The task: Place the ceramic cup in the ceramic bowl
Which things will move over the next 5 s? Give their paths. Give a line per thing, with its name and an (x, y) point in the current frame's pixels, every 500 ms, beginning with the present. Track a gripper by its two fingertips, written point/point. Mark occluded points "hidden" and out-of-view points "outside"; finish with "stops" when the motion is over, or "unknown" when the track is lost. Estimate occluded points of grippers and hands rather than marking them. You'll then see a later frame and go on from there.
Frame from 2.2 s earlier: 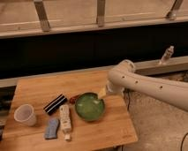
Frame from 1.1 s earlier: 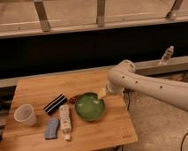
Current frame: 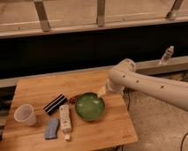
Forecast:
robot's right gripper: (99, 96)/(118, 94) (83, 92)/(102, 85) (75, 92)/(94, 84) (75, 92)/(94, 84) (66, 90)/(85, 80) (41, 87)/(60, 75) (41, 87)/(60, 75) (32, 93)/(50, 78) (25, 101)/(41, 85) (26, 107)/(42, 92) (25, 111)/(41, 97)

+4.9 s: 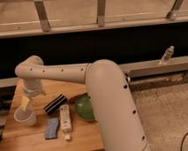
translucent white cup: (26, 115) (26, 115) (26, 114) (28, 111) (34, 96) (43, 84) (63, 81) (79, 86) (84, 88) (82, 90) (83, 94)
robot's right gripper: (25, 110)/(42, 96) (25, 113)/(42, 100) (28, 113)/(39, 104) (31, 108)/(33, 107) (31, 96)/(32, 95) (46, 78)/(47, 77) (68, 77)/(69, 76) (87, 83)/(88, 83) (91, 85)/(92, 85) (88, 87)/(89, 87) (88, 91)/(90, 91)

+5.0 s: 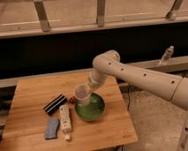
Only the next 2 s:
translucent white cup: (83, 94) (88, 96) (88, 97) (89, 98) (91, 98)
robot's right gripper: (88, 91)/(90, 91) (93, 94)/(94, 93) (88, 95)/(99, 95) (86, 95)/(102, 94) (88, 92)/(105, 92)

